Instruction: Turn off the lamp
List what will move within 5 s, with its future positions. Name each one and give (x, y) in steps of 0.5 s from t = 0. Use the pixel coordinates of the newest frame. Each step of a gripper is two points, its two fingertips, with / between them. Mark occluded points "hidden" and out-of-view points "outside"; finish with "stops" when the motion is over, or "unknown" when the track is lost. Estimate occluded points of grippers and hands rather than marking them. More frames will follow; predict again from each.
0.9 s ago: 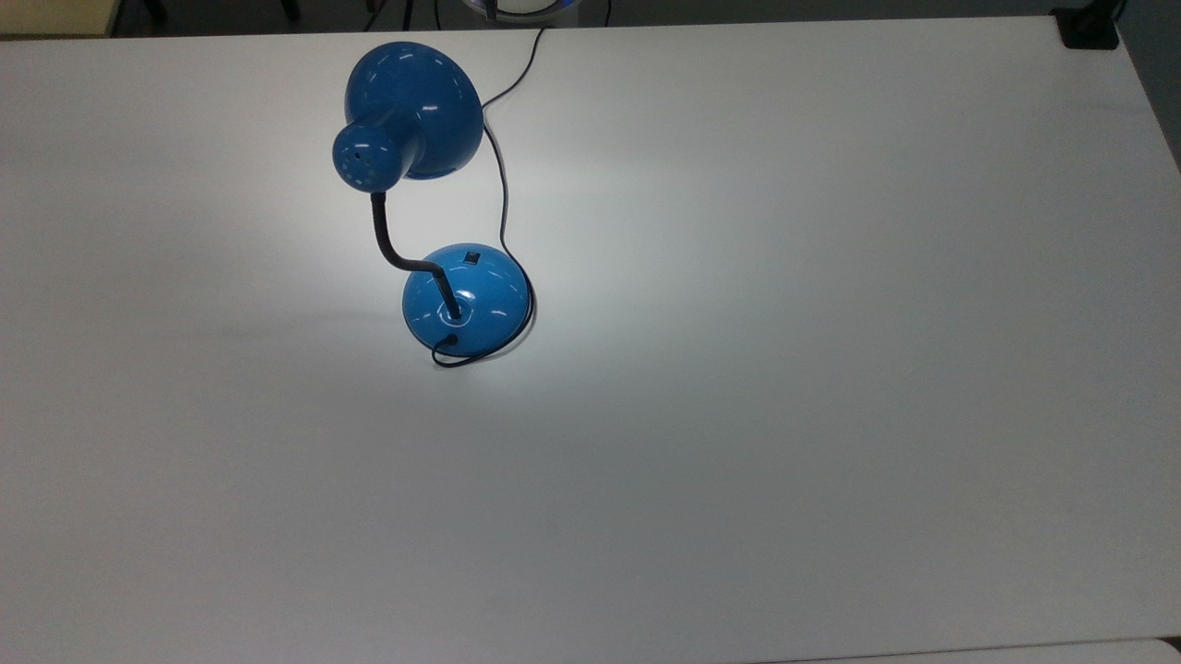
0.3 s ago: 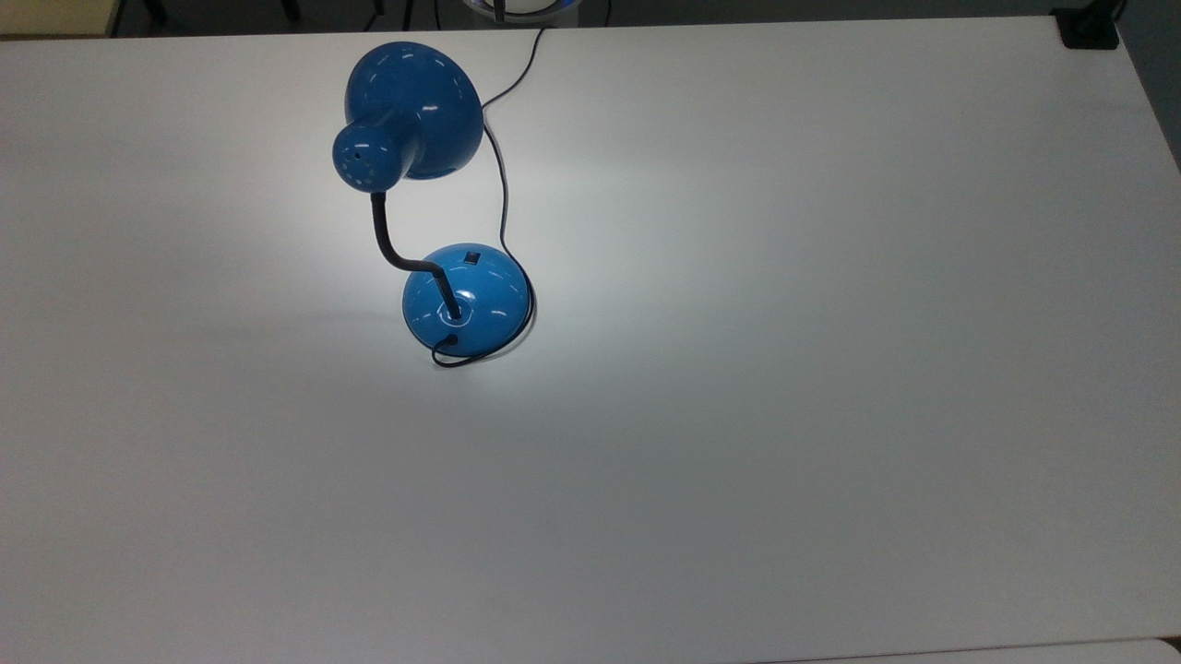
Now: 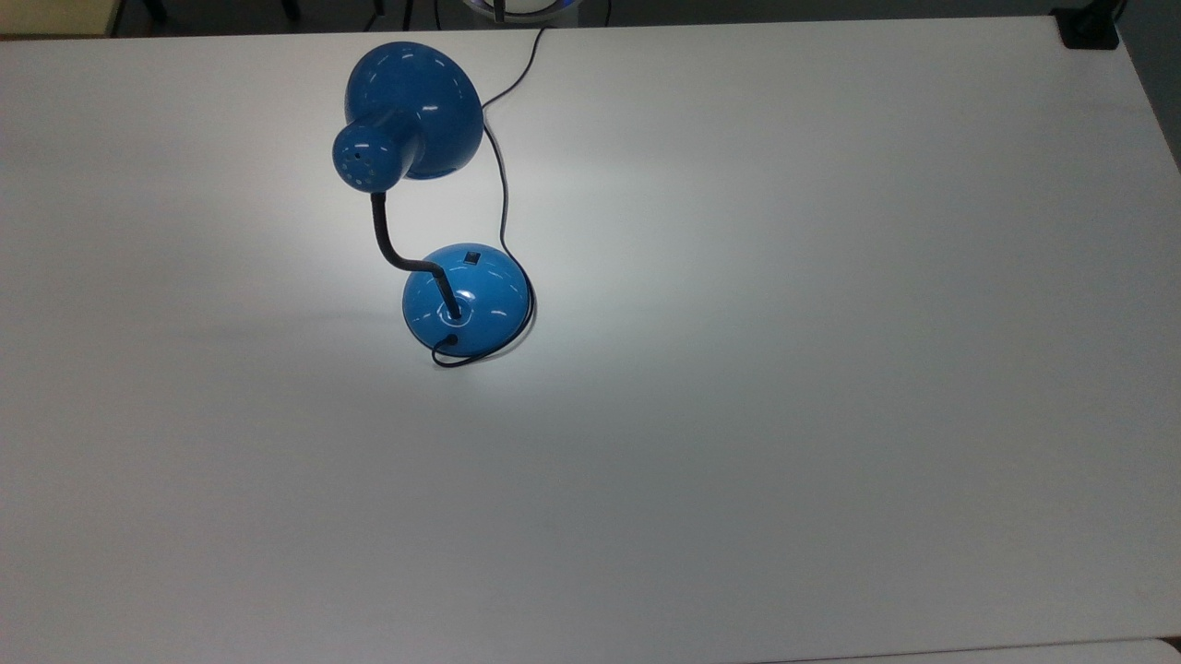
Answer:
black robot gripper: (380, 11)/(500, 20) outside outside (439, 76)/(474, 76) (472, 157)/(486, 157) (497, 209)/(504, 209) (501, 242)/(509, 242) (481, 243)/(488, 243) (466, 247)/(473, 247) (460, 258)/(468, 258) (460, 260)/(467, 260)

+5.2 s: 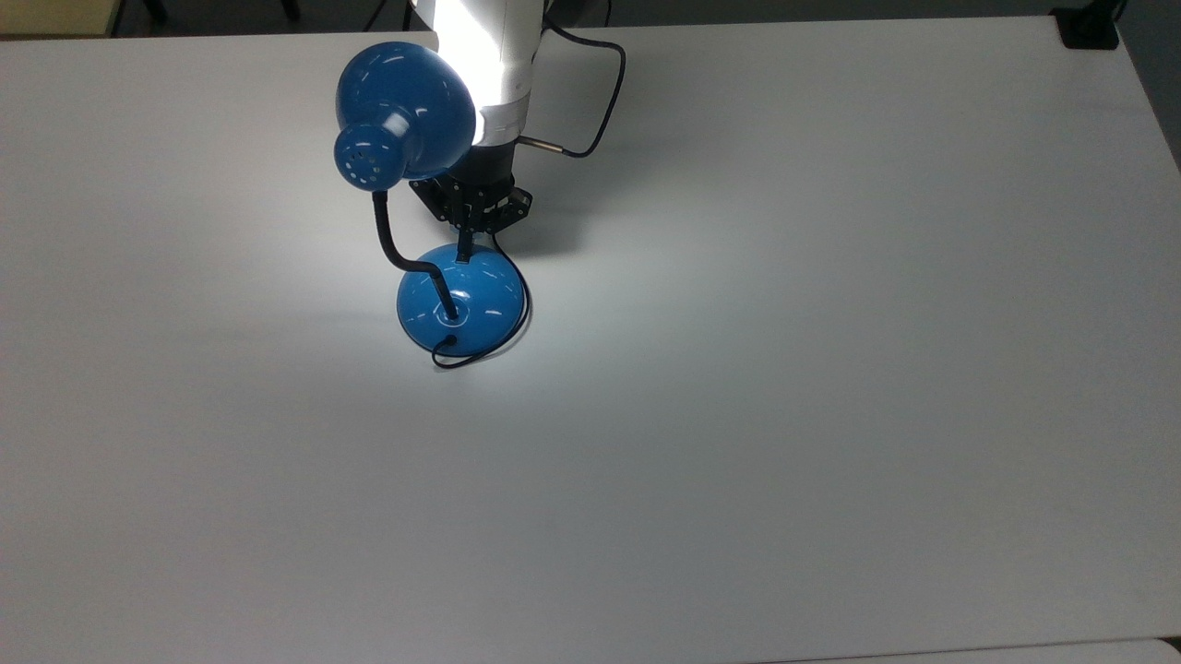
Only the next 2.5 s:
black robot gripper: (460, 260)/(467, 260) (461, 260)/(469, 260) (452, 203)/(462, 205) (473, 111)/(536, 125) (469, 54)/(571, 71) (399, 30)/(512, 40)

